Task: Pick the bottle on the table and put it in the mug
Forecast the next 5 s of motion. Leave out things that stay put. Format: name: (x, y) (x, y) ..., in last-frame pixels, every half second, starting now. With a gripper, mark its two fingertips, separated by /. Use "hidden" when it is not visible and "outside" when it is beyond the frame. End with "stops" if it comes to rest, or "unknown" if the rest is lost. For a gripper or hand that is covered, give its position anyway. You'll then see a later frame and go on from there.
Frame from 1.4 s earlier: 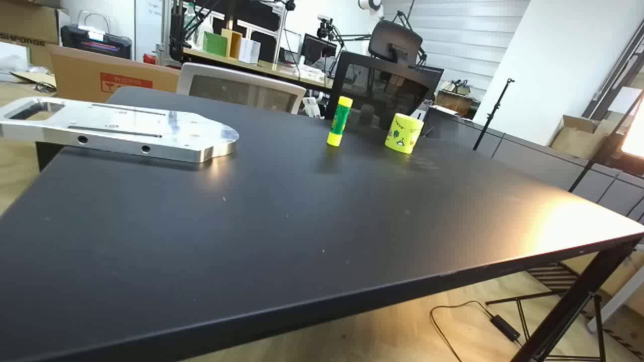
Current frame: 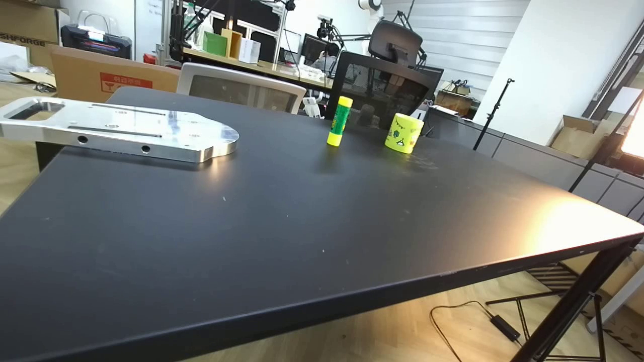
green and yellow glue stick bottle: (339, 121) (339, 121) (339, 121) (339, 121) (339, 121) (339, 121) (339, 121) (339, 121) (339, 121) (350, 108) (375, 81)
black two-finger gripper: outside (603, 33)/(601, 18) (497, 44)/(494, 36) (435, 44)/(432, 36) (432, 44)/(428, 37) (402, 57)/(397, 50) (367, 71)/(361, 65) (353, 84)/(346, 79) (347, 96)/(339, 92) (359, 88)/(351, 86) (385, 62)/(377, 61)

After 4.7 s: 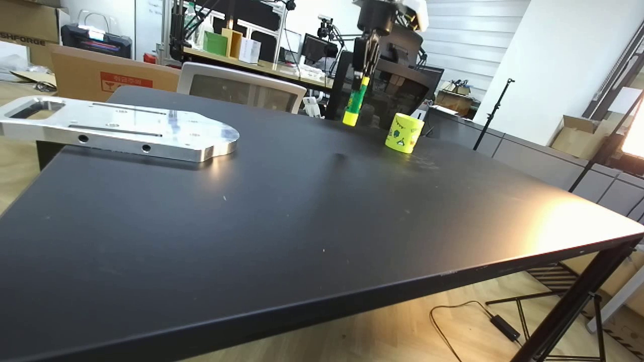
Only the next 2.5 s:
green and yellow glue stick bottle: (356, 101) (391, 65) (418, 80) (419, 100) (416, 110) (413, 118)
black two-finger gripper: (365, 82)/(357, 81) (402, 44)/(394, 44) (428, 63)/(421, 62) (429, 82)/(421, 80) (426, 92)/(418, 90) (423, 101)/(415, 99)

